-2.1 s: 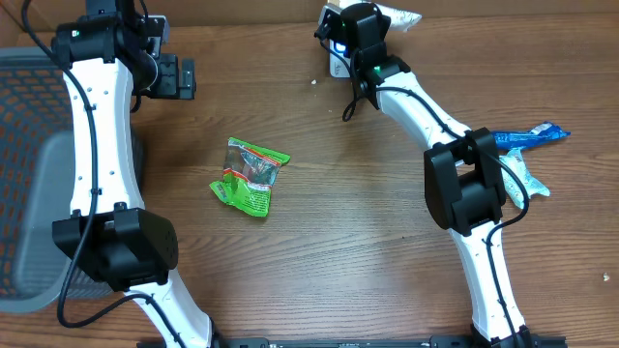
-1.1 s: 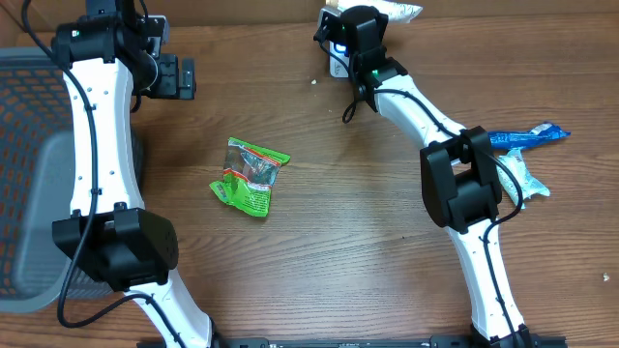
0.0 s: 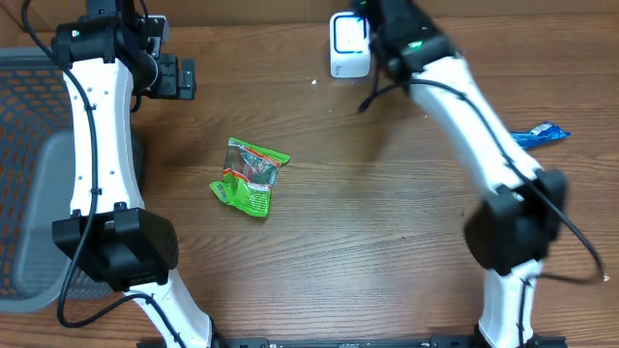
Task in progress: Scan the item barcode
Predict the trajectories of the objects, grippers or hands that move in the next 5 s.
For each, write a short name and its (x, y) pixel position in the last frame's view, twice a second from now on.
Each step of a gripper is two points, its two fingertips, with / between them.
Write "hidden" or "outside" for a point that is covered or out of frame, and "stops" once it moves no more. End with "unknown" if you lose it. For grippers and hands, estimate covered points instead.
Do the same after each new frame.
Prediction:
dark blue snack packet: (527, 137) (536, 137) (543, 136) stops
robot's right gripper: (413, 31)/(413, 31) (478, 132)/(478, 132) (446, 100)/(489, 111) (331, 94)/(361, 106) (284, 154)/(308, 164) (270, 182)/(282, 186) (257, 179)/(281, 184) (244, 190)/(265, 190) (262, 190)/(271, 189) (300, 158)/(318, 161) (241, 202)/(273, 198)

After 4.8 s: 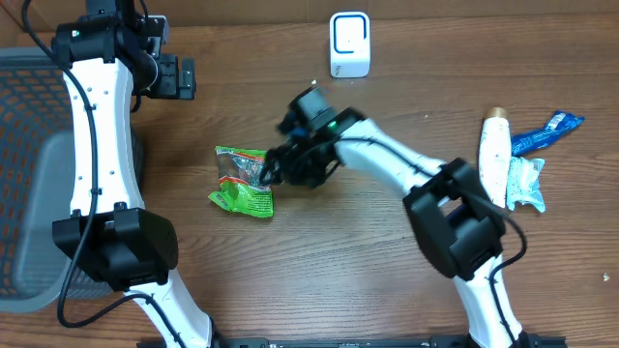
green snack bag: (245, 181) (256, 176) (315, 158) (335, 157) (322, 159) (310, 161) (305, 161) (305, 161) (308, 160) (324, 147) (342, 119)
robot's right gripper: (262, 182)/(290, 183) (254, 203)/(268, 201) (334, 183)/(341, 184) (337, 170)/(365, 176) (317, 148)/(343, 157) (311, 159)/(336, 169) (314, 152)/(342, 161) (302, 158)/(336, 163) (306, 169)/(338, 174) (316, 174)/(317, 174) (348, 126)/(348, 126)

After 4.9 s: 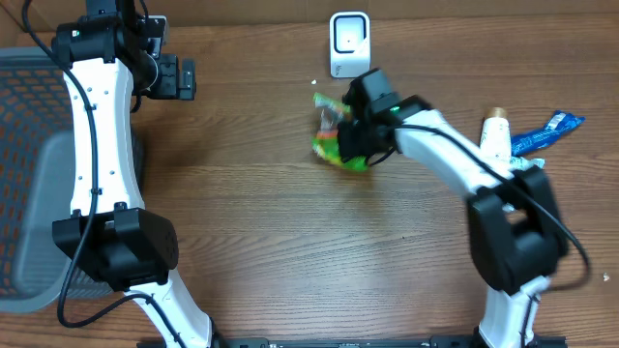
green snack bag: (341, 132) (344, 63) (352, 24) (349, 10) hidden (383, 2) (385, 8) (384, 12) (382, 12) (373, 20) (330, 50)
robot's right gripper: (344, 143)/(344, 143) (356, 83)/(356, 83) (366, 53)/(367, 53) (370, 43)/(370, 43) (395, 5)/(395, 5) outside (399, 11)/(399, 11) (399, 12)/(399, 12) (396, 15)/(396, 14) (389, 18)/(389, 18) (339, 44)/(339, 44)

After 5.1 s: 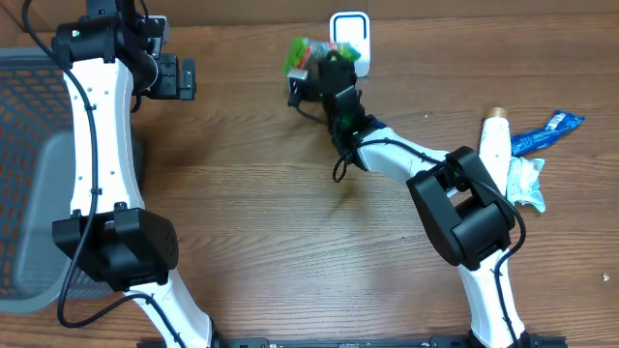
green snack bag: (320, 57) (320, 50) (507, 108) (545, 162) stops
robot's right gripper: (336, 58)/(336, 57) (369, 70)/(369, 69) (520, 130)/(520, 130) (507, 138)/(531, 163) (455, 121)/(491, 144) (475, 90)/(518, 113) (473, 153)/(523, 157) (459, 190)/(509, 188) (455, 196)/(505, 193) stops

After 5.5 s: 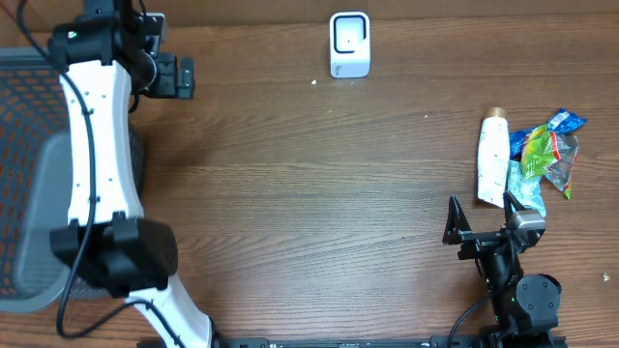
robot's left gripper: (137, 84)/(189, 84) (77, 117)/(155, 117) (108, 174)/(178, 172) (144, 189)/(205, 190) (160, 203)/(214, 202) stops

